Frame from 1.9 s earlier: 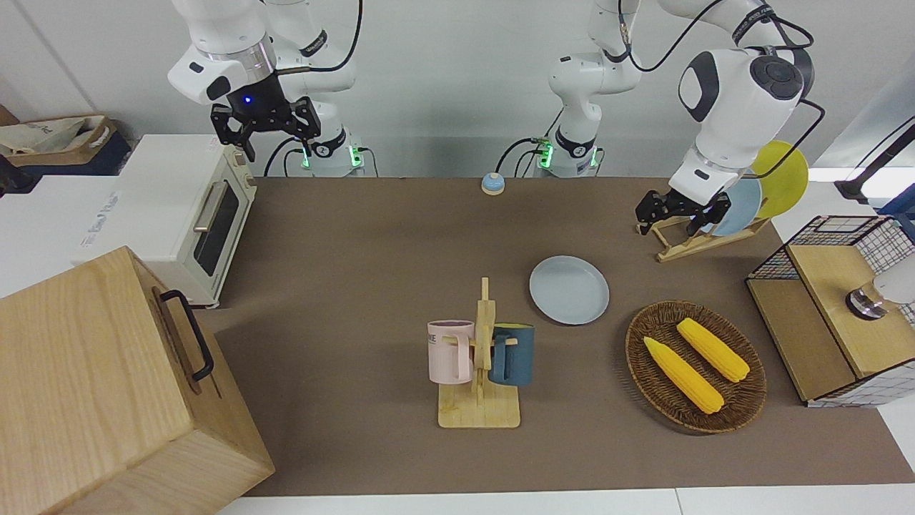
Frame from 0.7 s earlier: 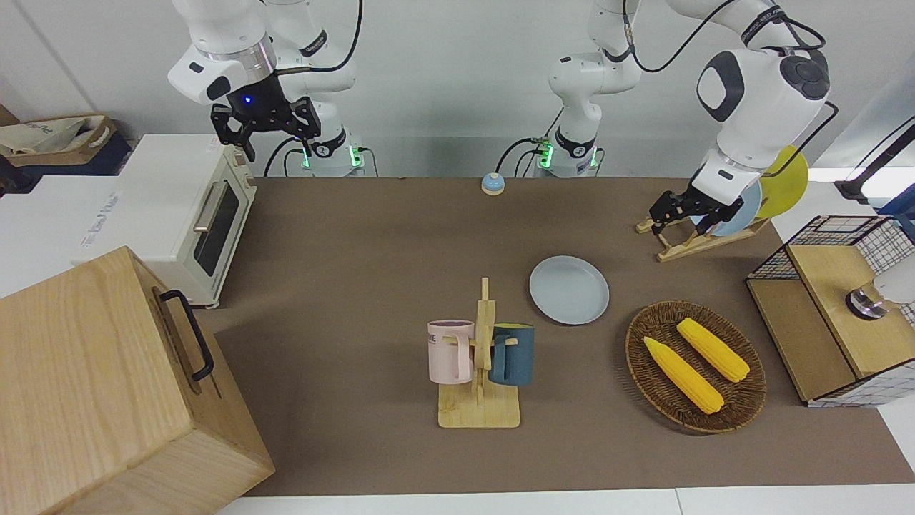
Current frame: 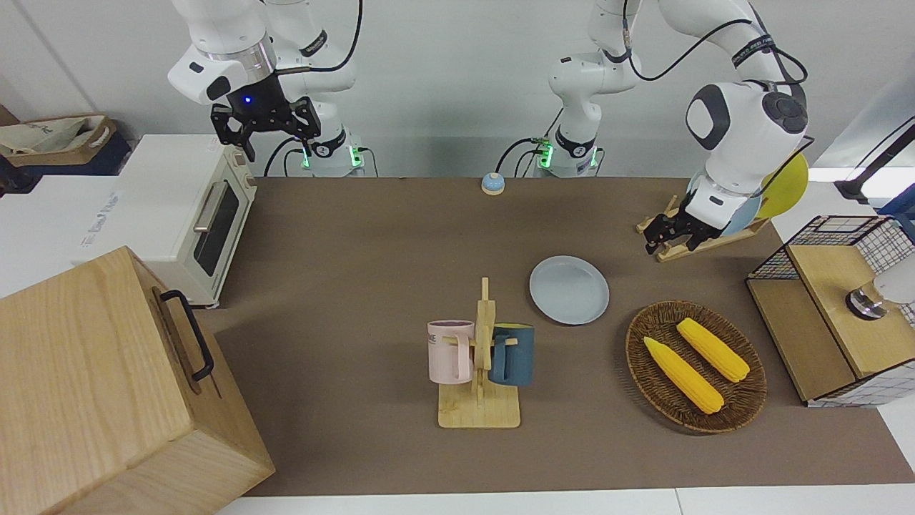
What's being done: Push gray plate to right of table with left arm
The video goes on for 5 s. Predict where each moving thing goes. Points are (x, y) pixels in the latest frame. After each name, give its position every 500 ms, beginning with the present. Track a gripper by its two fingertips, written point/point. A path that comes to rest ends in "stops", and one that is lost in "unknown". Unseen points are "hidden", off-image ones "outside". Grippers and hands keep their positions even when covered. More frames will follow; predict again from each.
gray plate: (569, 289) (569, 289) (569, 289) (569, 289) (569, 289) (569, 289) (570, 289) (570, 289) (549, 290) (504, 284) (469, 275)
robot's left gripper: (650, 250)/(688, 247) (624, 260)/(659, 256) (605, 269)/(639, 263) (598, 277)/(631, 271) (593, 284)/(625, 279) (594, 287)/(617, 282) (601, 286)/(604, 286) (601, 286)/(603, 285) (579, 284)/(580, 283) (533, 274)/(535, 274) (498, 265)/(499, 264)

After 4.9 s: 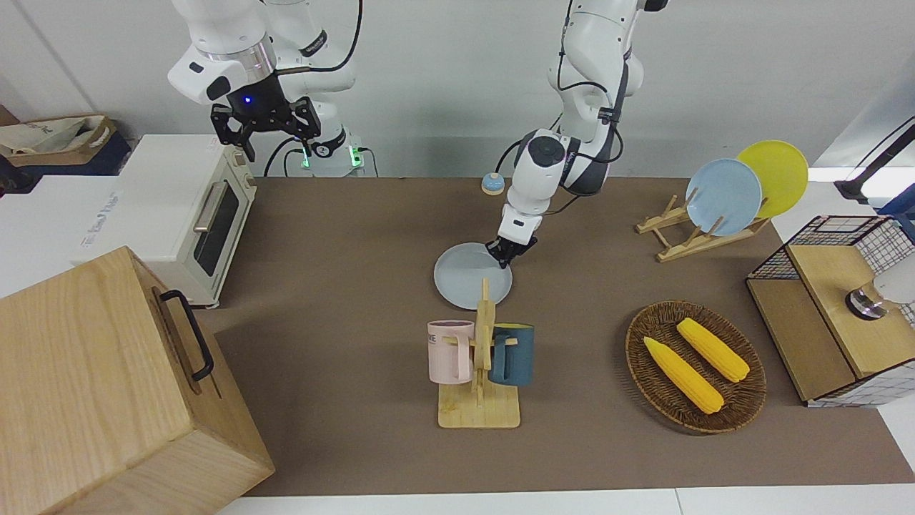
gray plate: (473, 276) (441, 272) (413, 272) (389, 272) (383, 272) (371, 271) stops
robot's left gripper: (502, 266)/(504, 265) (472, 262)/(474, 261) (442, 261)/(443, 261) (418, 261)/(419, 260) (403, 260)/(404, 259) (399, 260)/(401, 260) (389, 265)/(415, 257) (424, 258)/(460, 247) (475, 240)/(516, 231) (568, 212)/(613, 206) (643, 202)/(690, 198)

